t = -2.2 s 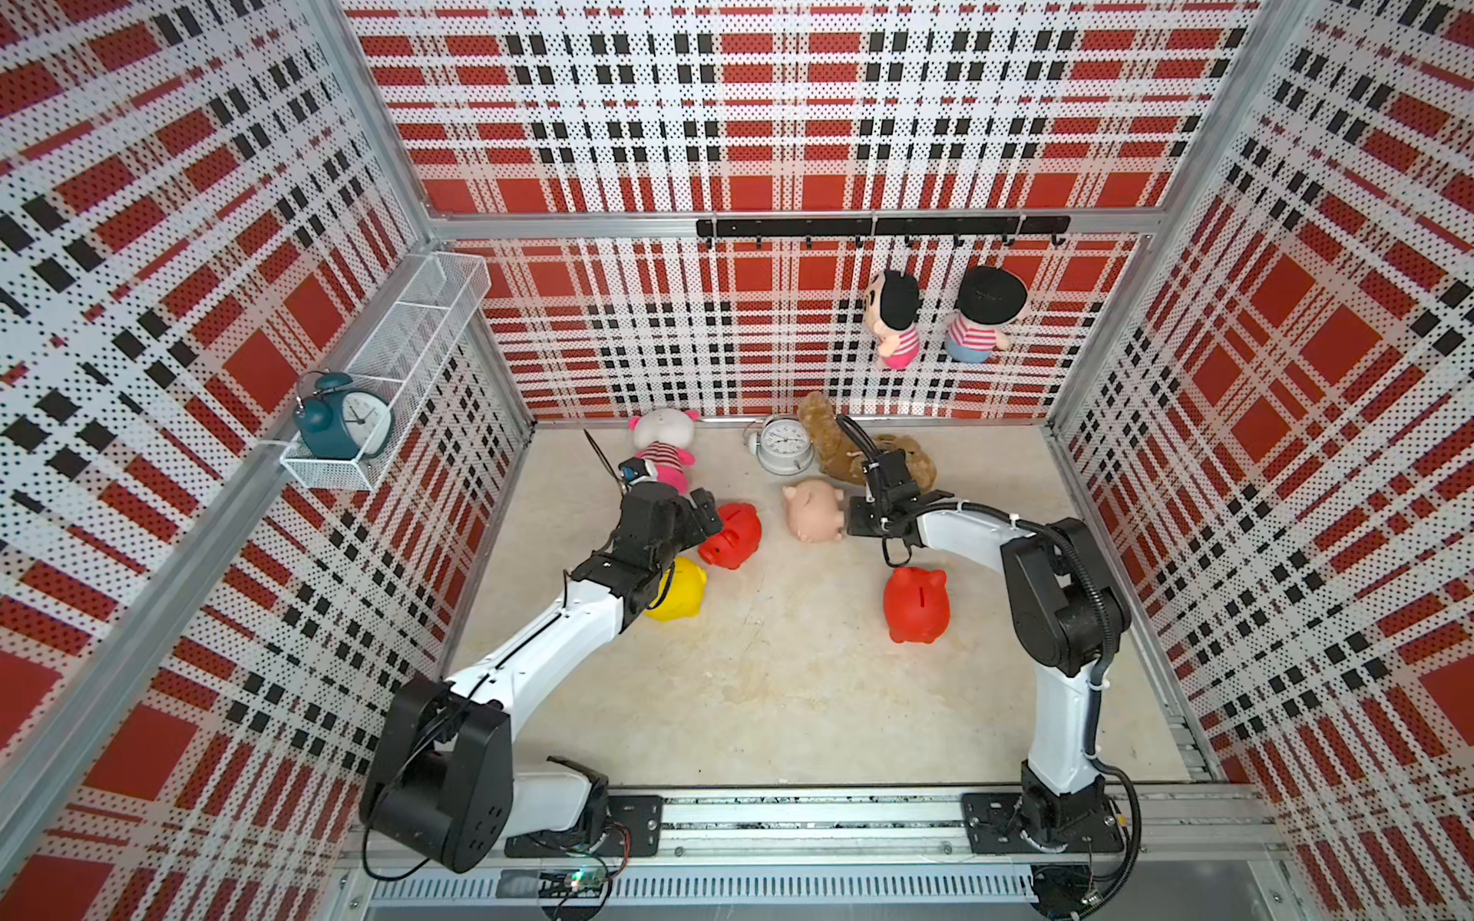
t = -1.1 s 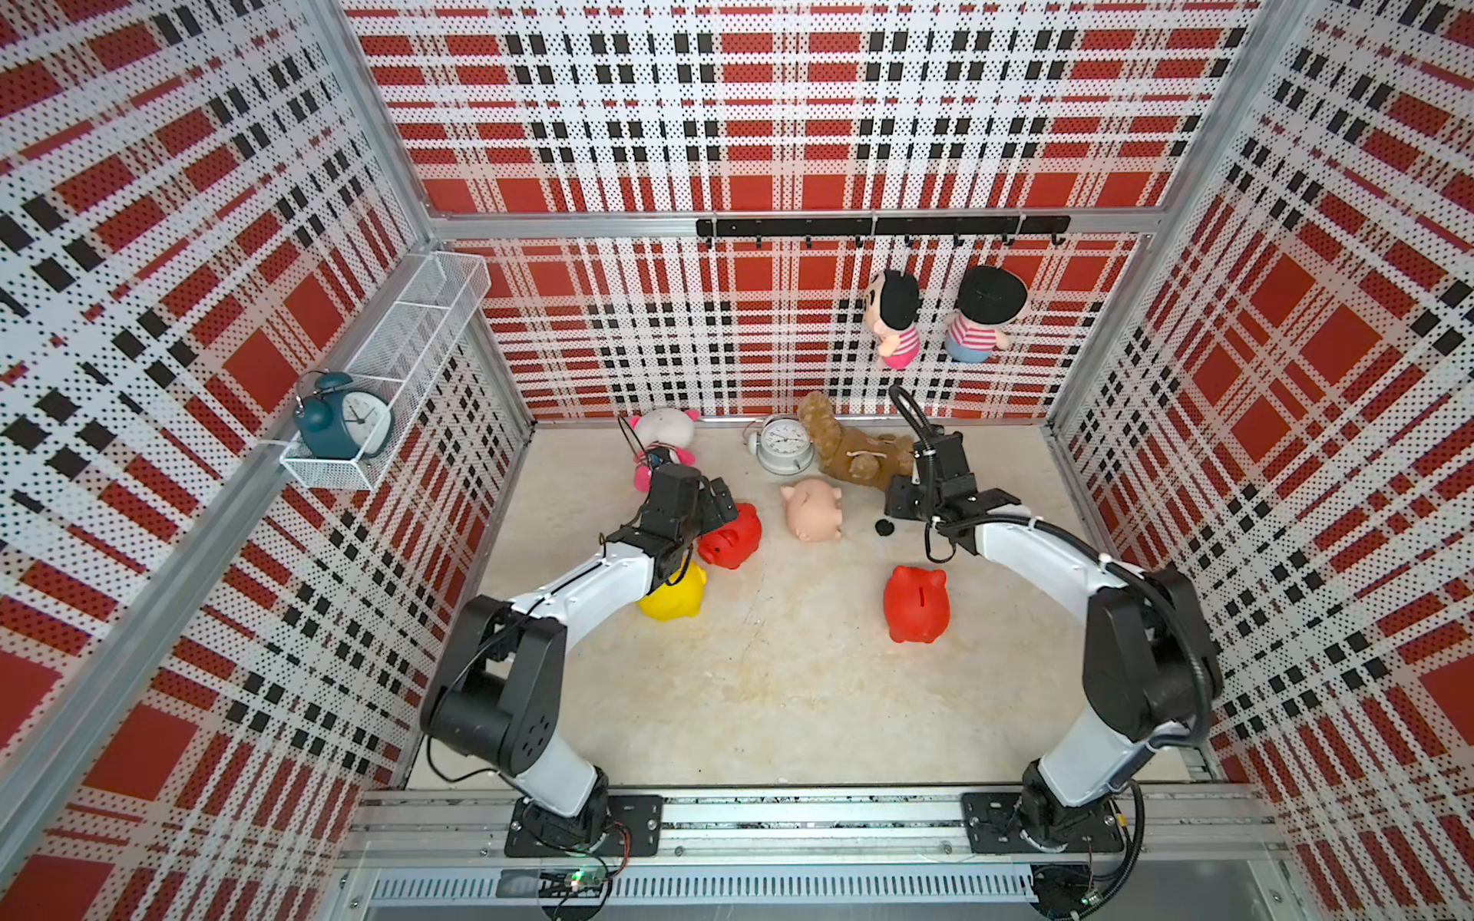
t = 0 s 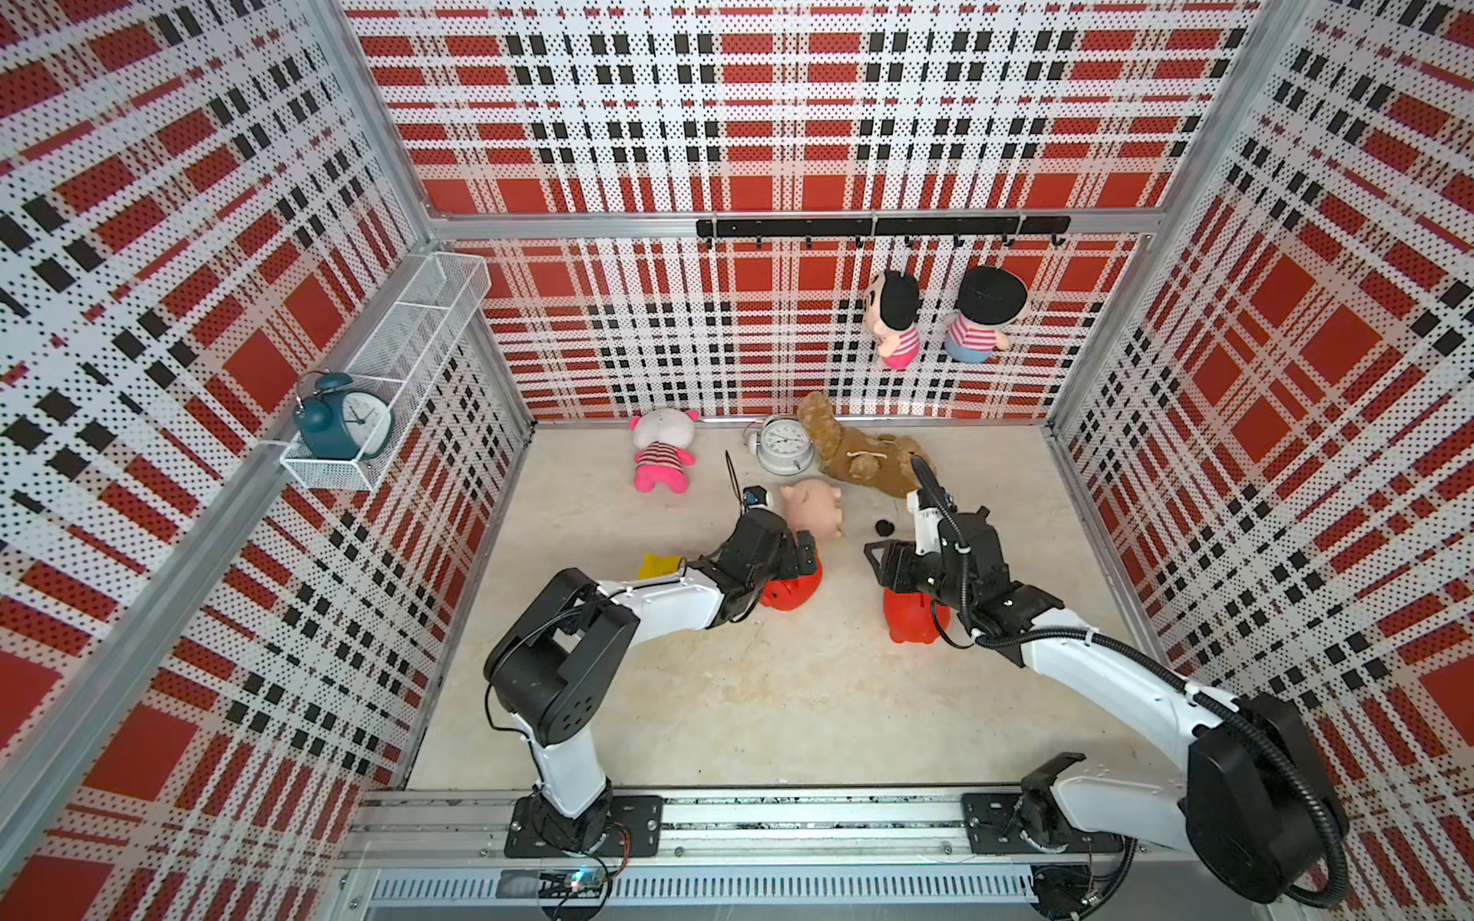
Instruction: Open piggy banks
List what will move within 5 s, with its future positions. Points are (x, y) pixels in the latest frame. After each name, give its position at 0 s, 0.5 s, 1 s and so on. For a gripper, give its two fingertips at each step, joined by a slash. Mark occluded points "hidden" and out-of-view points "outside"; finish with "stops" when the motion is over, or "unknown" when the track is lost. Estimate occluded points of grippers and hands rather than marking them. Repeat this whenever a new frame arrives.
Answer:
red piggy bank: (790, 580) (812, 602) (807, 599) (800, 596) (791, 582) (779, 579) (758, 584) (759, 590) stops
robot's left gripper: (763, 548)/(814, 542) (772, 562)/(819, 550) (781, 577)/(821, 570) (758, 571)/(777, 561) (748, 568)/(769, 552) (723, 573)/(751, 551) (713, 555)/(749, 533) (723, 548)/(771, 529) (732, 550)/(784, 536) (726, 568)/(779, 556) (723, 575)/(778, 561)
robot's right gripper: (867, 548)/(893, 548) (845, 598)/(861, 597) (831, 607)/(844, 606) (830, 600)/(844, 598) (809, 580)/(823, 579) (794, 573)/(809, 571) (799, 568)/(818, 565) (810, 573)/(832, 570) (819, 579)/(844, 576) stops

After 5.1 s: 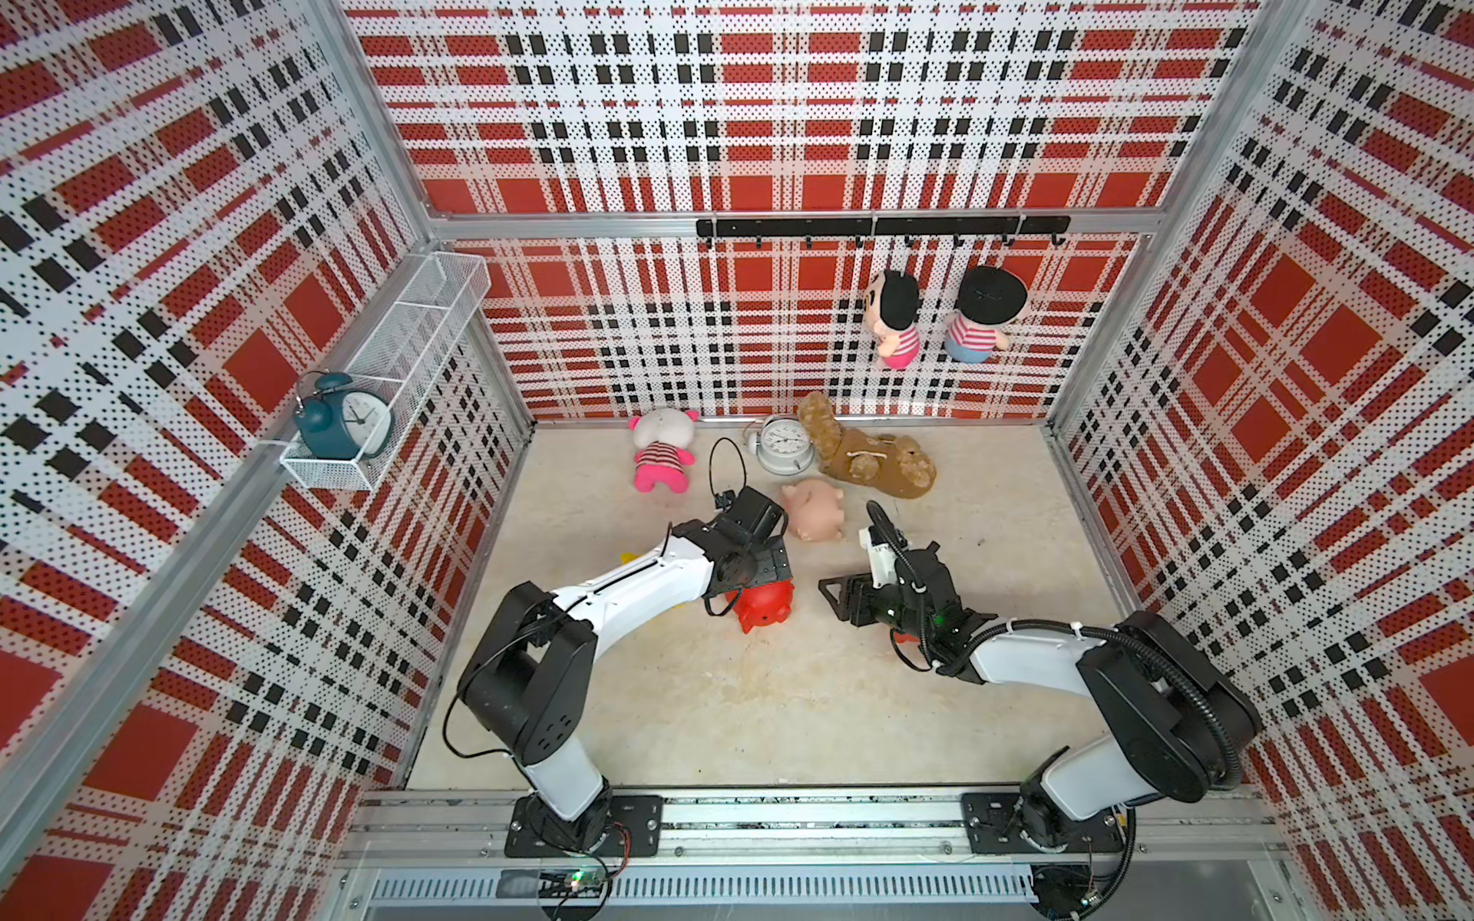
robot's right gripper: (821, 583)/(846, 580) (820, 584)/(845, 581) (818, 588)/(840, 584) (803, 586)/(823, 582) (790, 609)/(810, 605) (788, 611)/(807, 608) (787, 613)/(806, 610) (811, 606)/(825, 604) (802, 607)/(809, 606) (793, 596)/(800, 594) (786, 597)/(791, 596)

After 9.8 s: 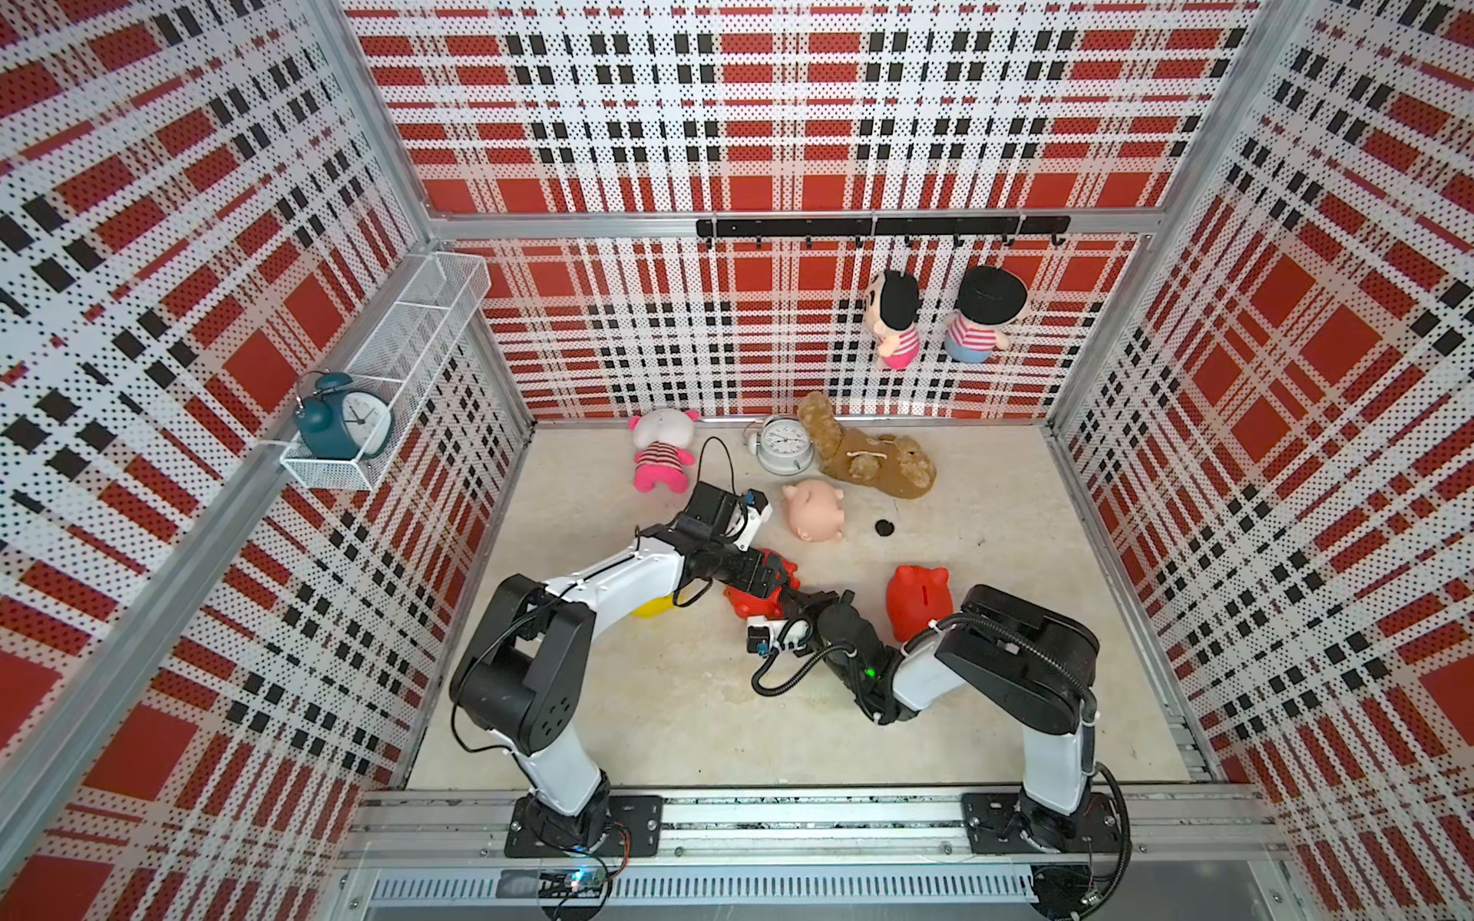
robot's right gripper: (780, 592)/(781, 590) (803, 587)/(814, 570) (801, 566)/(813, 560) (796, 598)/(801, 601) (789, 588)/(792, 595) (785, 584)/(786, 591) (779, 583)/(779, 584) (782, 583)/(782, 584) (786, 584)/(786, 585) (789, 586)/(790, 587) (798, 587)/(799, 588)

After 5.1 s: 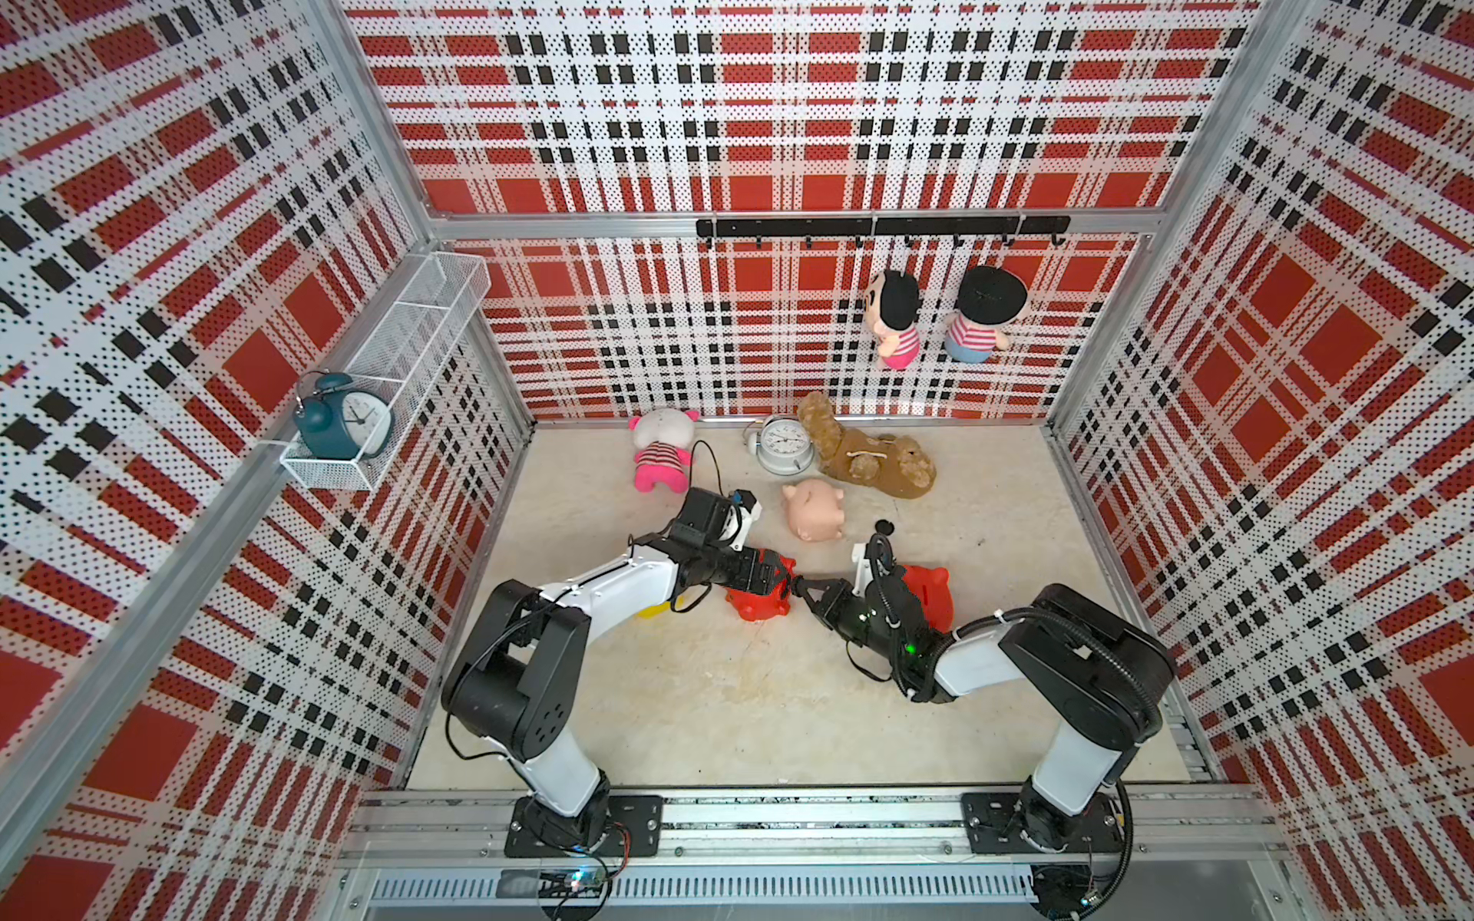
red piggy bank: (760, 589) (767, 560) (735, 536) stops
yellow piggy bank: (652, 583) (652, 583) (652, 583) (652, 583) (652, 583) (652, 583) (652, 583) (645, 599) (652, 619) (670, 634) (705, 641)
black round plug: (799, 585) (815, 553) (831, 511) hidden hidden (921, 539) stops
robot's left gripper: (740, 565)/(783, 574) (740, 540)/(785, 538) (703, 512)/(749, 503) (695, 502)/(742, 492) (691, 493)/(738, 483) (688, 493)/(734, 481) (643, 495)/(689, 475) (639, 544)/(685, 524) (660, 565)/(706, 542) (601, 604)/(642, 570) (662, 616)/(702, 590)
robot's right gripper: (801, 583)/(802, 584) (816, 548)/(817, 549) (835, 507)/(836, 507) (916, 505)/(918, 506) (923, 537)/(924, 538) (922, 514)/(959, 521) (924, 490)/(979, 497) (900, 492)/(942, 495) (831, 547)/(876, 535) (763, 616)/(809, 586) (721, 658)/(763, 625)

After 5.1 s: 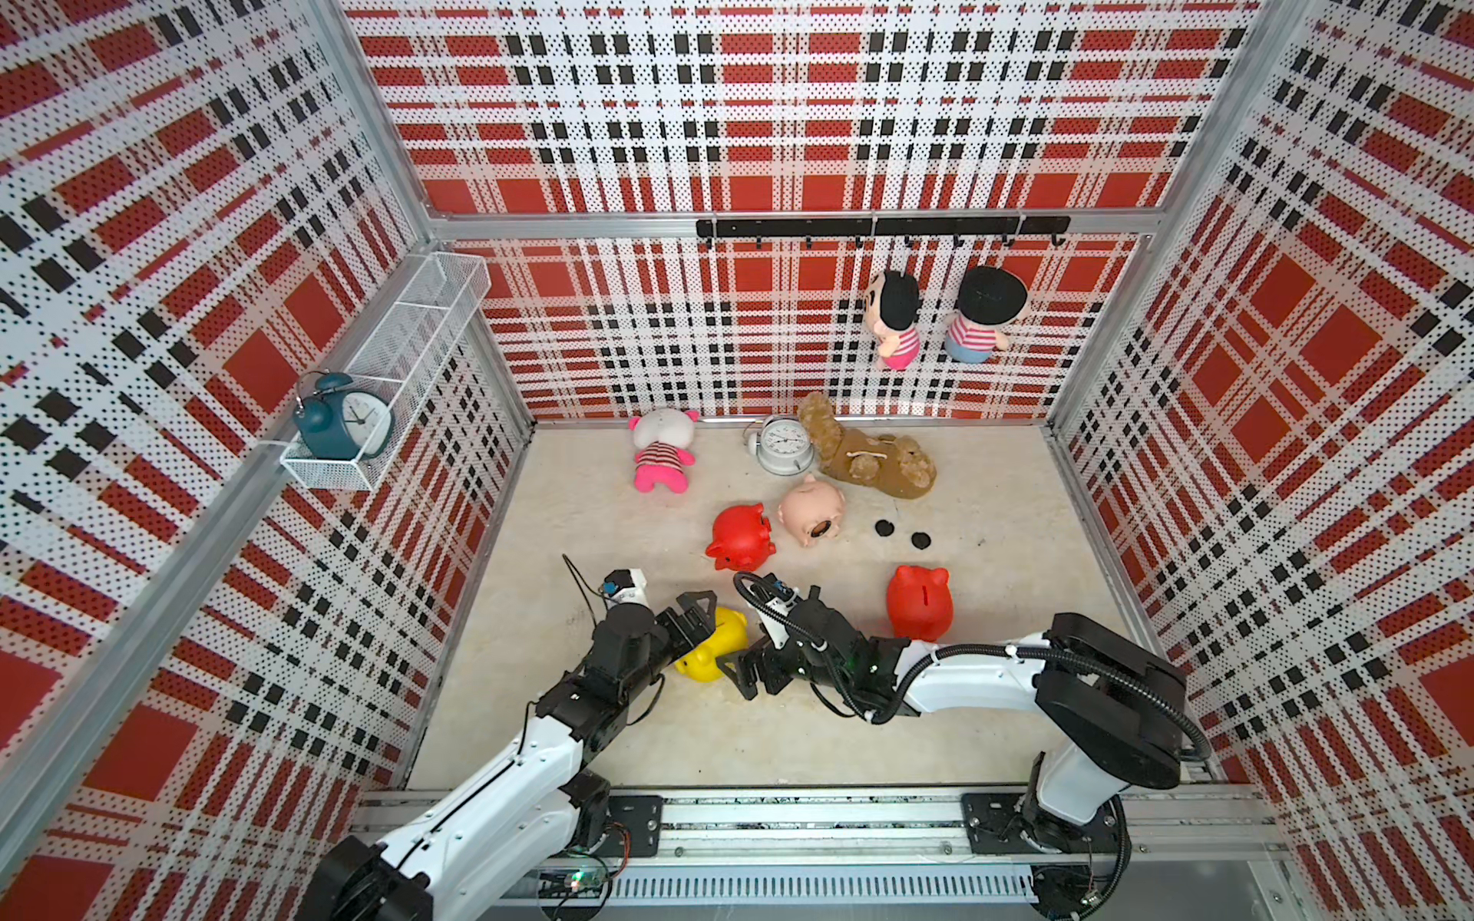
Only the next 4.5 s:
yellow piggy bank: (712, 642) (746, 622) (762, 610) (766, 608) (771, 606) (755, 615) (751, 619) (741, 614) (730, 608) (724, 606)
robot's left gripper: (674, 621)/(712, 594) (709, 613)/(746, 586) (719, 604)/(758, 580) (729, 595)/(769, 580) (738, 589)/(760, 578) (714, 600)/(727, 585) (697, 623)/(716, 600) (687, 585)/(723, 562) (684, 585)/(726, 564) (692, 563)/(740, 546)
robot's right gripper: (720, 659)/(762, 627) (758, 628)/(803, 614) (792, 620)/(842, 611) (793, 624)/(837, 615) (800, 622)/(840, 613) (802, 611)/(840, 601) (778, 602)/(812, 590) stops

